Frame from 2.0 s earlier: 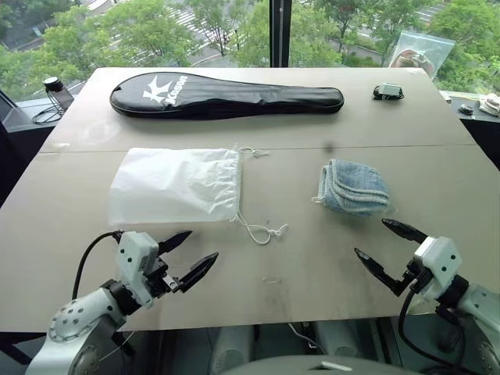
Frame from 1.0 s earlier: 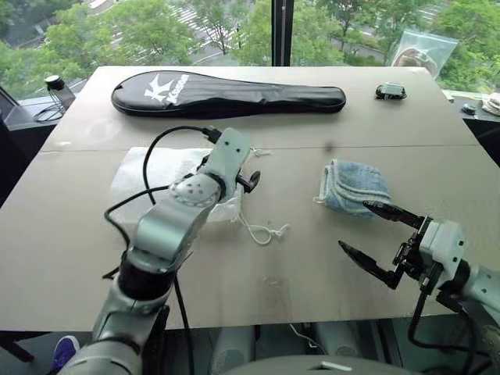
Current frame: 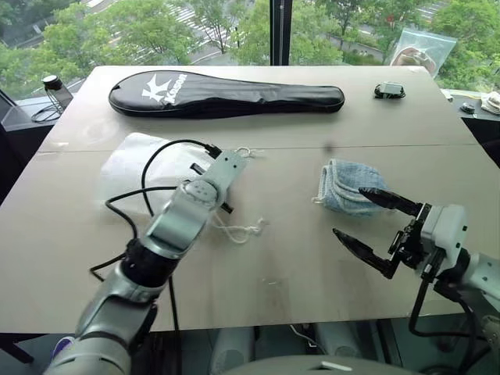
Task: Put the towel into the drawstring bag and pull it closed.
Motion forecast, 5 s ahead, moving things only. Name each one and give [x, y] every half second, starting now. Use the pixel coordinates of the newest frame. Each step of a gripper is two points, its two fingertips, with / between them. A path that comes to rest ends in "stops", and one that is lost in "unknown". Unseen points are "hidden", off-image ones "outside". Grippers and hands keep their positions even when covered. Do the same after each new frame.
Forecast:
white drawstring bag: [166, 177] [180, 166] [173, 164] [170, 160] [170, 159] [170, 159] [170, 159] [175, 157] [200, 146] [216, 150] [238, 145]
folded blue towel: [354, 187] [354, 187] [354, 187] [354, 187] [354, 187] [354, 187] [354, 187] [354, 187] [354, 187] [336, 187] [279, 192]
left gripper: [213, 182]/[219, 187] [206, 188]/[209, 192] [181, 194]/[194, 207] [174, 188]/[188, 202] [174, 184]/[188, 198] [175, 183]/[190, 197] [179, 185]/[191, 197] [187, 176]/[191, 180] [214, 153]/[216, 155] [237, 145]/[240, 147] [259, 148]/[261, 150]
right gripper: [332, 228]/[359, 189] [321, 230]/[346, 191] [319, 232]/[343, 193] [318, 231]/[341, 194] [318, 232]/[341, 195] [318, 232]/[341, 195] [317, 230]/[342, 194] [327, 213]/[350, 187] [351, 189]/[357, 184] [331, 187]/[336, 185] [277, 191]/[280, 188]

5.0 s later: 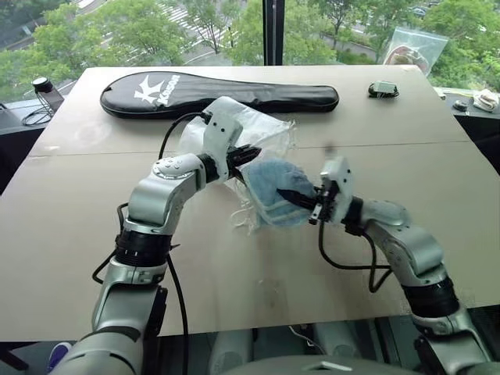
white drawstring bag: [238, 145] [246, 120] [248, 137] [245, 161] [238, 162] [238, 162] [238, 162] [238, 162] [239, 161] stops
folded blue towel: [279, 192] [271, 174] [273, 151] [263, 175] [259, 180] [259, 180] [259, 180] [259, 180] [260, 177] stops
left gripper: [259, 148]/[261, 150] [268, 156]/[271, 160] [279, 153]/[280, 157] [269, 169]/[271, 172] [262, 166]/[264, 168] [261, 165]/[263, 167] [261, 165]/[263, 167] [261, 164]/[263, 166] [261, 160]/[264, 164] [260, 155]/[265, 162] [257, 176]/[261, 181]
right gripper: [277, 191]/[280, 188] [269, 174]/[274, 172] [277, 156]/[282, 152] [275, 180]/[292, 166] [299, 180]/[315, 167] [301, 169]/[318, 156] [299, 164]/[312, 154] [295, 160]/[301, 155] [309, 152]/[314, 148] [330, 140]/[335, 137] [324, 158]/[335, 149]

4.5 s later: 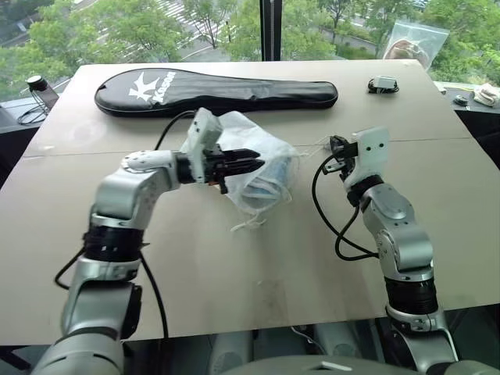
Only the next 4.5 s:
white drawstring bag: [241, 159] [241, 159] [242, 160] [242, 160] [254, 150] [271, 126] [284, 112] [303, 99] [300, 110] [291, 183]
folded blue towel: [261, 174] [262, 174] [263, 174] [263, 173] [270, 160] [281, 130] [291, 130] [303, 139] [297, 142] [289, 202]
left gripper: [260, 155]/[265, 162] [257, 176]/[261, 181] [254, 196]/[257, 200] [250, 195]/[252, 198] [228, 176]/[230, 179] [203, 132]/[205, 136] [182, 94]/[184, 98] [148, 72]/[151, 75] [149, 75]/[153, 78] [211, 139]/[214, 142]
right gripper: [330, 140]/[335, 137] [324, 158]/[335, 149] [317, 177]/[334, 161] [303, 177]/[320, 158] [320, 144]/[326, 138] [354, 94]/[359, 89] [390, 51]/[396, 45] [434, 7]/[440, 2] outside [330, 171]/[334, 166]

